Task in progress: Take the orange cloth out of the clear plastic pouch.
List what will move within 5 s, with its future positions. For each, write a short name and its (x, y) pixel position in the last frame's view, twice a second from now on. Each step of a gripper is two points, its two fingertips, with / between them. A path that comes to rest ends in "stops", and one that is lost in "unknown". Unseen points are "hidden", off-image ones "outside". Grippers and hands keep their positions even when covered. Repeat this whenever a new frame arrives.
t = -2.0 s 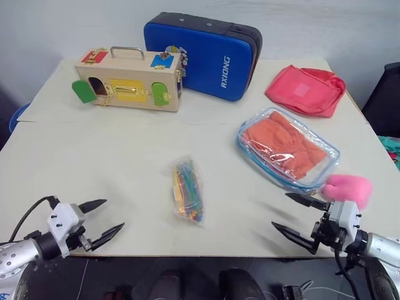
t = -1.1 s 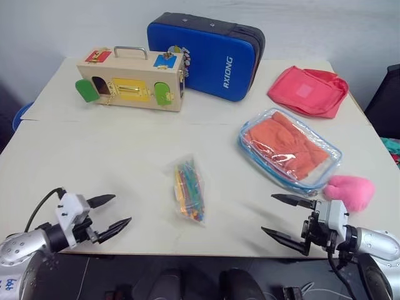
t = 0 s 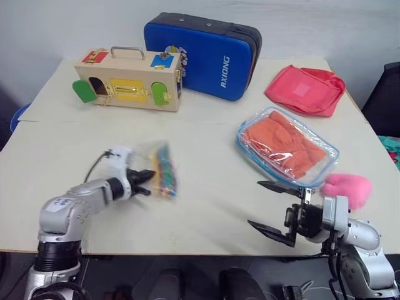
plastic bag of colorful sticks: (160, 170) (53, 163) (45, 170) (41, 171) (41, 171) (46, 169) (48, 168) stops
clear pouch with blue trim: (289, 150) (289, 150) (285, 149) (286, 143) (212, 147) stops
orange cloth: (285, 146) (285, 146) (281, 144) (281, 139) (207, 145) (210, 146) stops
pink fluffy zipper charm: (349, 192) (349, 192) (344, 190) (345, 187) (302, 180) (304, 188) (286, 190) (255, 194) (231, 197) (239, 202) (239, 200)
left gripper: (155, 172)/(154, 175) (44, 161)/(45, 164) (87, 129)/(109, 147) (146, 170)/(154, 200) (138, 180)/(148, 208) (143, 180)/(153, 209) (155, 178)/(165, 208) (166, 178)/(176, 207) (187, 178)/(196, 208) (236, 182)/(239, 215) (237, 190)/(239, 210)
right gripper: (257, 182)/(248, 220) (236, 180)/(230, 222) (273, 155)/(252, 176) (267, 152)/(256, 160) (209, 166)/(207, 168) (255, 158)/(249, 177) (272, 164)/(265, 183) (244, 175)/(239, 188) (221, 182)/(217, 194) (265, 176)/(260, 196) (279, 157)/(272, 182)

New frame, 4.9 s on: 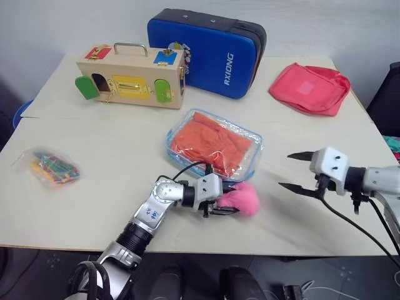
clear pouch with blue trim: (214, 147) (214, 147) (220, 148) (226, 149) (229, 157) (232, 162) (234, 162) (235, 162) (238, 161) (247, 162) (245, 161)
orange cloth: (211, 145) (211, 145) (216, 146) (222, 147) (225, 155) (228, 159) (230, 159) (230, 159) (233, 159) (242, 159) (241, 158)
pink fluffy zipper charm: (239, 199) (241, 200) (204, 174) (167, 147) (156, 131) (156, 137) (162, 151) (160, 158) (164, 158) (178, 166) (174, 172)
left gripper: (238, 189)/(239, 211) (233, 196)/(236, 207) (200, 172)/(202, 179) (168, 148)/(168, 152) (158, 131)/(158, 135) (133, 134)/(143, 144) (162, 148)/(167, 171) (201, 151)/(198, 174) (204, 154)/(202, 162) (217, 152)/(219, 156) (216, 157)/(217, 163)
right gripper: (287, 156)/(278, 183) (246, 160)/(248, 178) (248, 169)/(250, 180) (251, 179)/(253, 183) (256, 191)/(257, 194) (267, 177)/(264, 197) (271, 177)/(263, 211) (264, 189)/(256, 226) (252, 191)/(244, 229) (221, 178)/(208, 206) (233, 174)/(210, 189)

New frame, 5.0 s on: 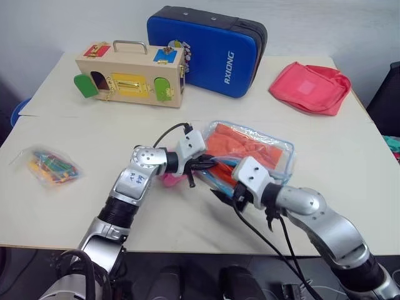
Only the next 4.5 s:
clear pouch with blue trim: (245, 161) (244, 159) (245, 158) (245, 156) (245, 155) (247, 152) (246, 150) (236, 149) (227, 148) (221, 148)
orange cloth: (241, 158) (239, 157) (239, 155) (238, 153) (239, 152) (241, 164) (247, 180) (276, 178) (305, 176) (322, 175)
pink fluffy zipper charm: (174, 172) (173, 171) (175, 172) (177, 172) (179, 172) (180, 171) (178, 168) (172, 167) (166, 165) (162, 164)
left gripper: (216, 157)/(217, 163) (212, 157)/(211, 176) (215, 158)/(215, 170) (217, 159)/(218, 165) (219, 159)/(220, 162) (215, 150)/(217, 153) (210, 144)/(212, 147) (200, 148)/(203, 153) (189, 152)/(194, 158) (174, 152)/(184, 166)
right gripper: (233, 174)/(210, 189) (241, 168)/(220, 191) (240, 165)/(221, 184) (239, 162)/(222, 177) (233, 159)/(224, 167) (232, 172)/(228, 176) (241, 191)/(238, 194) (271, 187)/(267, 197) (301, 184)/(296, 200) (327, 176)/(315, 204)

